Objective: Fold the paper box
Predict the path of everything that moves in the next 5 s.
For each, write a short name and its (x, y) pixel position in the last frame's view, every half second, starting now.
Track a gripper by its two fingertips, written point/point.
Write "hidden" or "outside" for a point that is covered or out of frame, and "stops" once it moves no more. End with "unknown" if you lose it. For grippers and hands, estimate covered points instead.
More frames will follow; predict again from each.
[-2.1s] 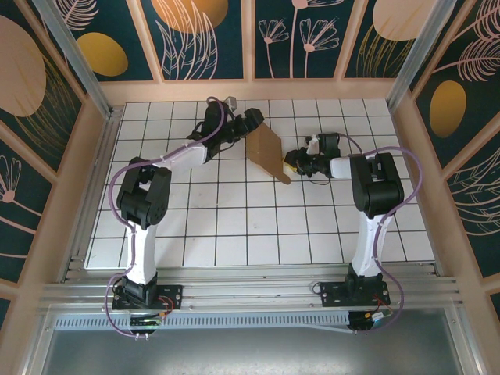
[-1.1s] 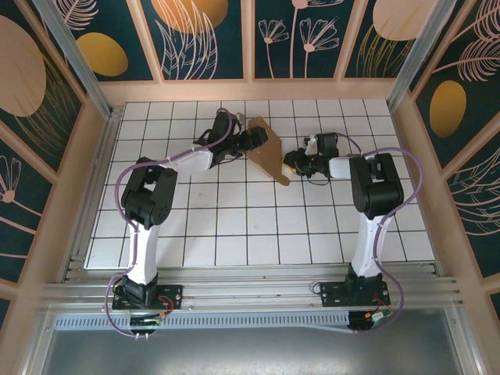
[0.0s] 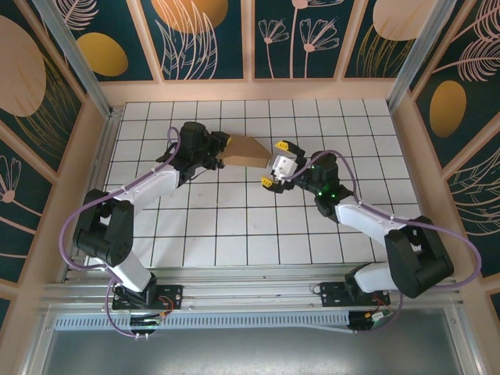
brown cardboard box: (245, 152) (242, 150) (246, 151) (251, 152) (256, 158) (257, 171) stops
robot's left gripper: (227, 154)/(229, 140) (227, 153)/(228, 139) (225, 156)/(225, 137) (174, 126)/(184, 102) (161, 130)/(189, 125) (167, 146)/(195, 141) (192, 147)/(217, 153) (207, 141)/(227, 147) (211, 148)/(228, 153) (217, 152)/(231, 155) (222, 153)/(228, 154)
robot's right gripper: (263, 175)/(275, 148) (252, 163)/(258, 141) (252, 162)/(255, 149) (270, 155)/(272, 141) (270, 166)/(271, 153) (268, 174)/(268, 158) (261, 163)/(263, 144) (292, 146)/(303, 143) (289, 146)/(297, 145) (285, 150)/(290, 149) (285, 151)/(287, 151)

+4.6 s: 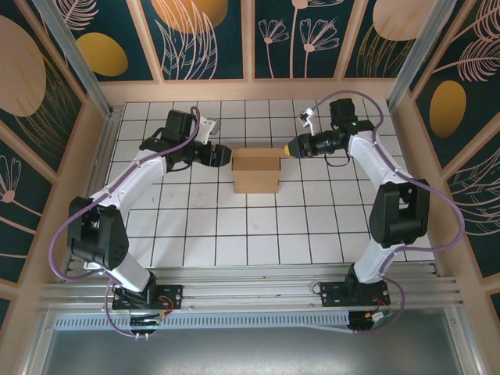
robot's left gripper: (217, 152)/(230, 155) (222, 153)/(228, 154) (227, 154)/(228, 154) (232, 156)/(232, 156) (233, 156)/(233, 156) (234, 156)/(234, 156) (234, 156)/(234, 156) (234, 156)/(234, 156) (234, 156)/(234, 156) (234, 156)/(234, 156) (232, 161)/(232, 161)

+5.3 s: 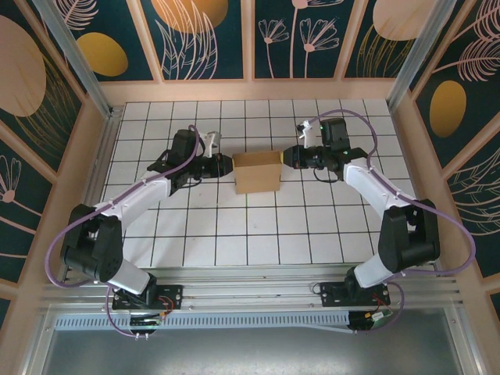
robot's left gripper: (232, 165)/(234, 165) (228, 162)/(235, 161) (212, 156)/(224, 145) (229, 164)/(234, 158) (231, 163)/(232, 162) (223, 174)/(234, 167) (228, 174)/(238, 165) (229, 183)/(238, 172) (233, 183)/(241, 173) (237, 179)/(239, 176) (237, 178)/(238, 177)
robot's right gripper: (281, 158)/(283, 158) (280, 153)/(287, 154) (284, 142)/(295, 152) (277, 158)/(284, 163) (278, 163)/(282, 165) (280, 158)/(288, 161) (281, 158)/(289, 162) (281, 161)/(286, 164) stops

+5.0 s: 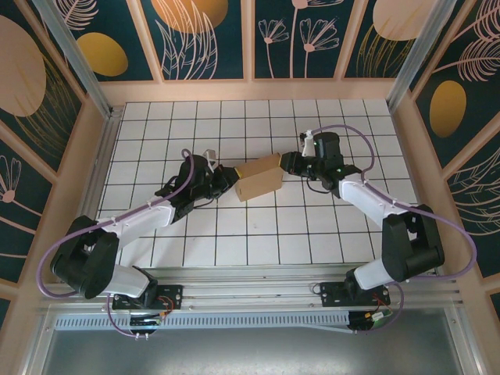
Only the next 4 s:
brown cardboard box: (259, 177) (260, 178) (265, 191) (266, 197) (253, 179) (239, 156) (236, 148) stops
robot's left gripper: (237, 178)/(238, 177) (237, 180)/(239, 179) (230, 218)/(240, 214) (226, 219)/(239, 212) (236, 196)/(246, 188) (215, 155)/(224, 148) (200, 145)/(213, 137) (143, 172)/(171, 164) (125, 181)/(152, 173)
robot's right gripper: (281, 162)/(285, 163) (283, 164)/(286, 164) (300, 208)/(307, 210) (293, 206)/(303, 212) (283, 192)/(286, 195) (257, 158)/(260, 161) (287, 136)/(297, 145) (354, 165)/(374, 177) (335, 176)/(361, 181)

